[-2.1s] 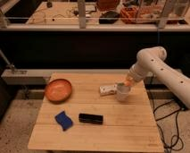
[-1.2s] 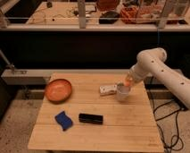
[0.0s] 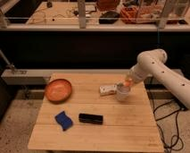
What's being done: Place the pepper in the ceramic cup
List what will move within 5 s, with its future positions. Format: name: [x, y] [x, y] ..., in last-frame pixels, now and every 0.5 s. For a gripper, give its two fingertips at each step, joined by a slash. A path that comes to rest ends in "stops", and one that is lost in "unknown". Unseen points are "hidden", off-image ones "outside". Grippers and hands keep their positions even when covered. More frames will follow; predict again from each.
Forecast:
robot's right gripper: [128, 82]/[127, 81] [128, 83]/[127, 81] [128, 83]/[126, 80] [128, 84]/[125, 80] [128, 84]/[125, 80] [128, 84]/[125, 80] [128, 84]/[125, 80] [128, 84]/[124, 79] stops

